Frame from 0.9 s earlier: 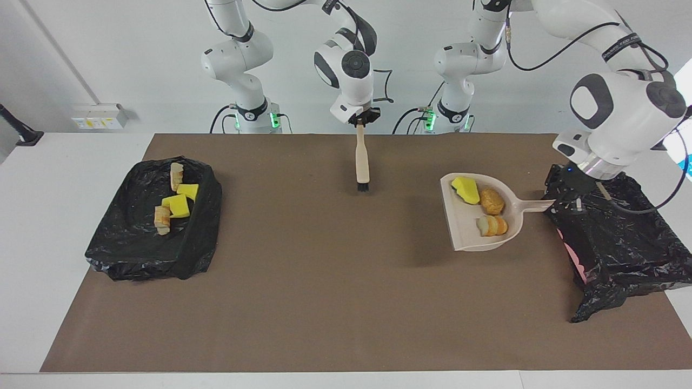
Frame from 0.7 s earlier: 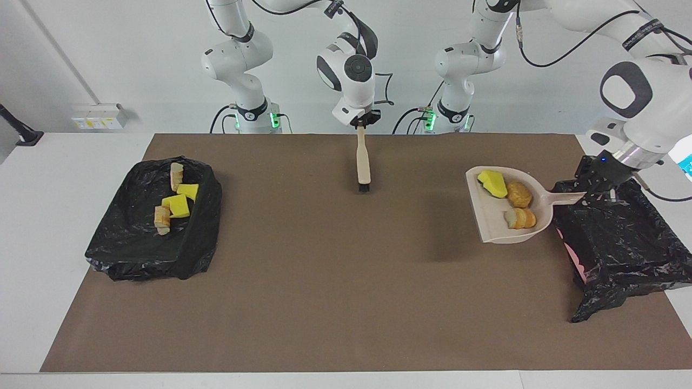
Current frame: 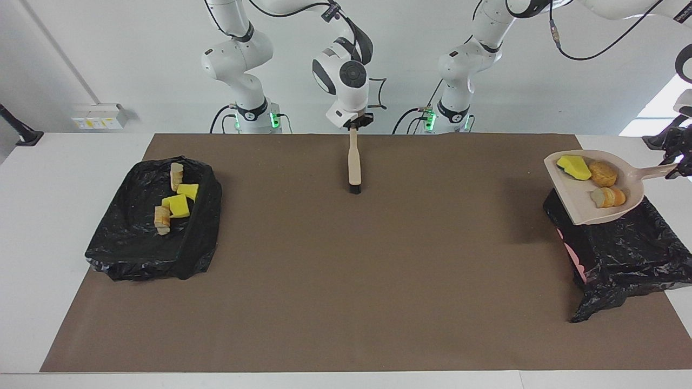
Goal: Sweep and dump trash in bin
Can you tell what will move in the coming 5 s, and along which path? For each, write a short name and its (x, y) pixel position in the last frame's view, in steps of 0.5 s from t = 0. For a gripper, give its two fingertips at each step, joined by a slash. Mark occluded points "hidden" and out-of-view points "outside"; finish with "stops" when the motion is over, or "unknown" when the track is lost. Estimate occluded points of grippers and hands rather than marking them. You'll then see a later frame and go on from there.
beige dustpan: (598, 186) (656, 203) (683, 206) (676, 208) (663, 211) (570, 219) (517, 236) (455, 240) (394, 244) (359, 246) (358, 246)
yellow and green sponge: (574, 166) (631, 184) (594, 203) (592, 203) (592, 203) hidden (592, 203) stops
round brown bread roll: (602, 174) (661, 186) (621, 206) (638, 209) hidden (635, 209) stops
pale golden pastry piece: (608, 198) (667, 211) (611, 226) (601, 229) stops
robot's left gripper: (667, 166)/(674, 175) outside outside outside outside (638, 178)/(647, 188) (563, 185)/(574, 193) (477, 183)/(488, 187) (387, 195)/(397, 197) (351, 202)/(365, 203) (392, 211)/(422, 209)
robot's right gripper: (350, 129)/(357, 129) (348, 130)/(355, 130) (341, 132)/(366, 132) (323, 150)/(350, 153) (288, 158)/(319, 160) (253, 162)/(287, 163) (238, 161)/(273, 164) (221, 153)/(258, 156) (171, 135)/(206, 142) (132, 128)/(167, 135) (133, 124)/(170, 128)

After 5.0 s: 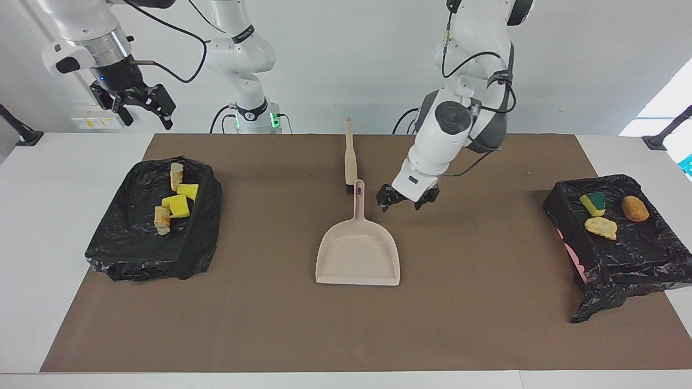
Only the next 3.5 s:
robot's left gripper: (386, 210)/(416, 208) (471, 215)/(504, 217) (537, 174)/(574, 175) (534, 144)/(569, 143) stops
robot's right gripper: (132, 123)/(168, 127) (136, 128)/(172, 132) (127, 130)/(165, 134) (131, 131)/(170, 135) (132, 131)/(170, 135) (140, 133)/(179, 136) (152, 132)/(191, 134) (152, 132)/(191, 134)

